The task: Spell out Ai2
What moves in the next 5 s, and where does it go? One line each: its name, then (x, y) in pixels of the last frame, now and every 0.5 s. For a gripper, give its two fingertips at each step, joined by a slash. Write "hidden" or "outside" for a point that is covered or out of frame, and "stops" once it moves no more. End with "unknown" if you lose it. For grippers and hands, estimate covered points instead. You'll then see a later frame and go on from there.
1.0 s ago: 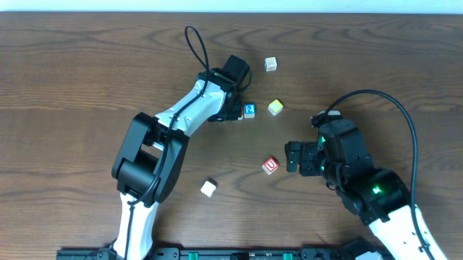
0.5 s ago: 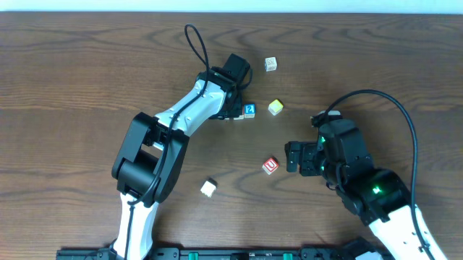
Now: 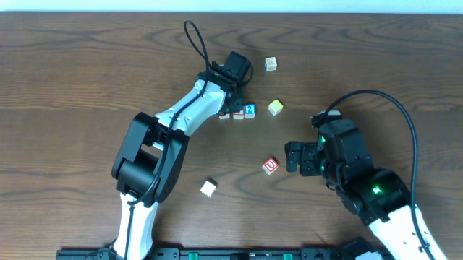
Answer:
left gripper: (219, 110)/(234, 109) (211, 101)/(224, 100) (210, 108)/(218, 108) (212, 111)/(219, 111) (216, 112)/(222, 112) (216, 112)/(222, 111) (217, 112)/(222, 111) (211, 109)/(218, 108) (189, 125)/(194, 111) (162, 166)/(161, 133) (143, 186)/(138, 153)

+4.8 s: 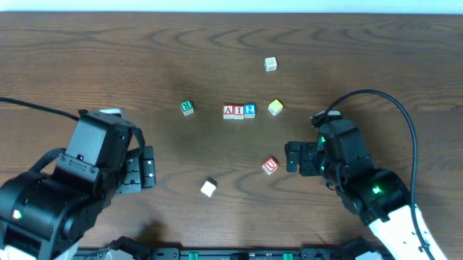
left gripper: (150, 184)/(149, 152) (132, 188)/(122, 155) (137, 196)/(127, 165) (147, 202)/(138, 174) (148, 203)/(139, 175) stops
right gripper: (288, 145)/(289, 170) (288, 145)/(289, 170) (288, 145)/(289, 170) (288, 145)/(290, 170) (290, 145)/(292, 171) (292, 146)/(294, 171) (298, 150)/(300, 177) (316, 167)/(316, 198) (314, 171)/(314, 201) (312, 174)/(312, 204) (312, 174)/(312, 204)

